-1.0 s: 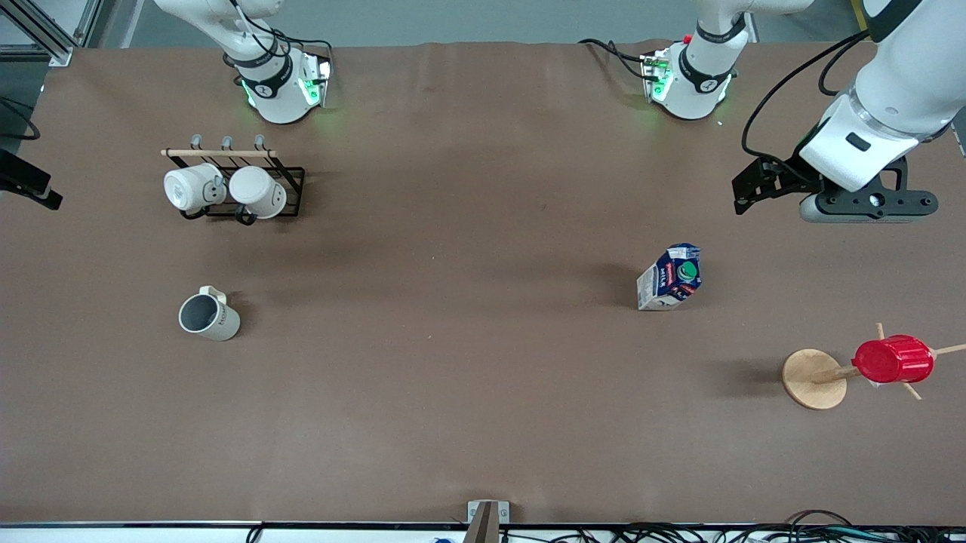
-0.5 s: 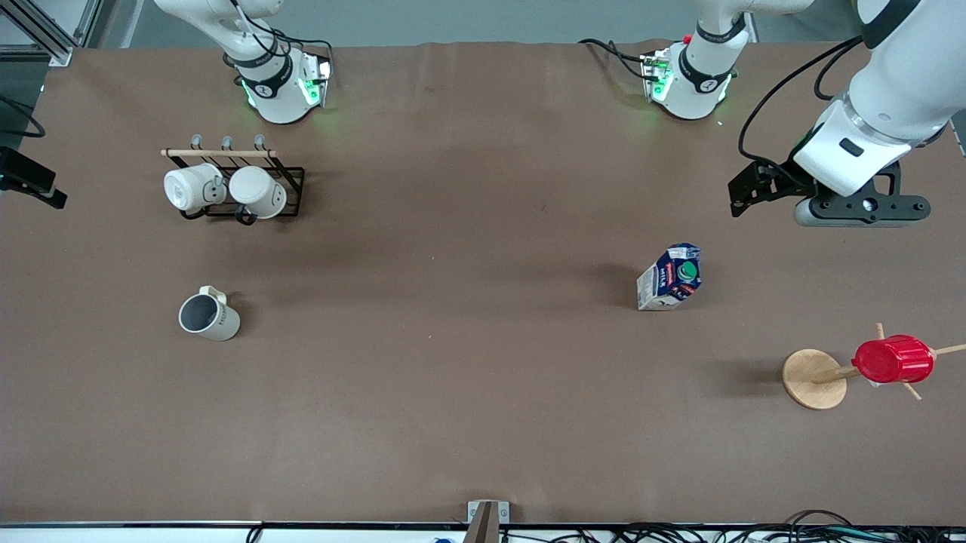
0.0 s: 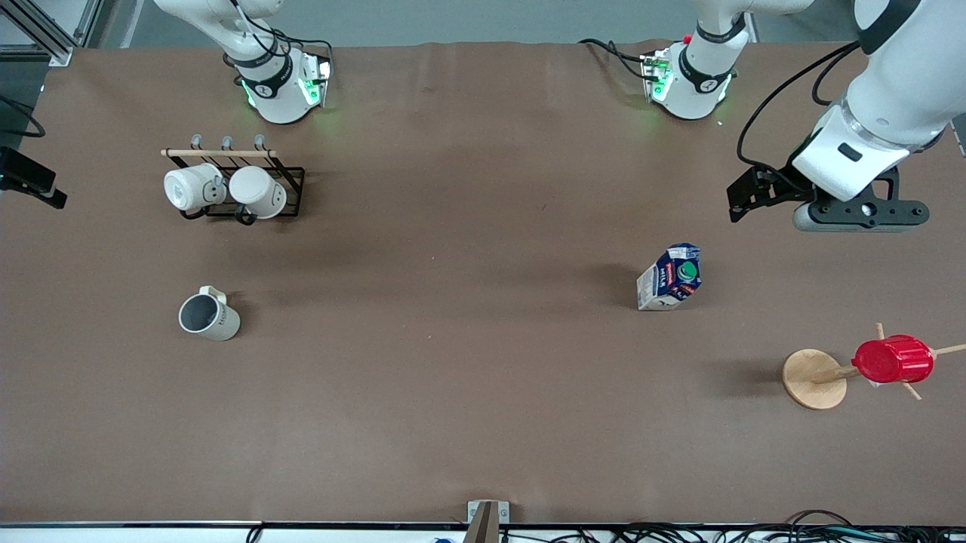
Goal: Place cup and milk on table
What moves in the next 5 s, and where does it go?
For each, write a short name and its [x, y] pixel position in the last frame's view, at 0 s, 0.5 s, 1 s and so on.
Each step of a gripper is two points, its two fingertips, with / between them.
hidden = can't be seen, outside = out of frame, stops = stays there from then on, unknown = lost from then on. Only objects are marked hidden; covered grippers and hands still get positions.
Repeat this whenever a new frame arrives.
grey mug: [208, 314] [208, 314] [208, 314] [208, 314] [208, 314] [208, 315] [232, 313] [318, 291] [387, 283] [446, 286] [470, 287]
blue and white milk carton: [669, 279] [669, 279] [669, 279] [669, 279] [669, 279] [669, 279] [669, 279] [669, 279] [664, 292] [655, 312] [602, 316]
robot's left gripper: [733, 219]/[793, 220] [725, 252]/[782, 252] [696, 293]/[748, 294] [678, 299]/[726, 299] [665, 289]/[712, 290] [661, 277]/[705, 279] [667, 274]/[695, 275] [671, 273]/[691, 274] [672, 276]/[693, 277] [682, 297]/[692, 298] [618, 299]/[625, 299]
robot's right gripper: outside/[59, 200] outside/[58, 200] [62, 276]/[117, 273] [118, 315]/[164, 310] [155, 316]/[196, 312] [179, 321]/[194, 319] [195, 322]/[197, 321] [281, 300]/[283, 300] [391, 278]/[393, 278] [444, 291]/[446, 291] [453, 287]/[456, 287]

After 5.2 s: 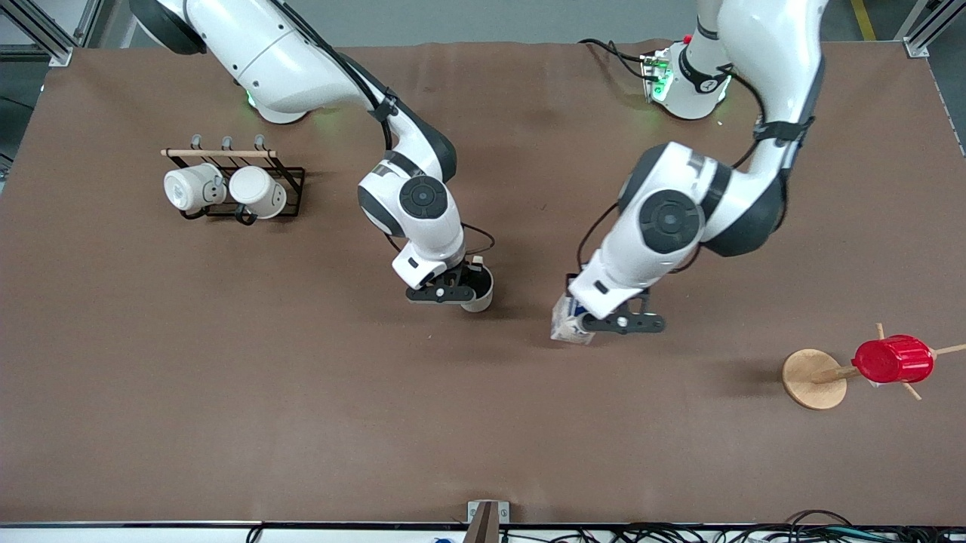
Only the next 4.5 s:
blue and white milk carton: [575, 314] [536, 305] [519, 293] stops
robot's left gripper: [589, 296]/[596, 296] [545, 288]/[551, 288] [527, 281]/[534, 282] [516, 280]/[538, 282] [518, 288]/[564, 290] [613, 297]/[665, 296] [693, 266]/[748, 266] [738, 247]/[795, 249] [749, 246]/[808, 249] [765, 236]/[827, 239]
robot's right gripper: [451, 286]/[458, 286] [392, 292]/[431, 298] [209, 267]/[260, 288] [46, 220]/[106, 233] outside/[54, 198] outside/[56, 198] [0, 190]/[62, 198] stops

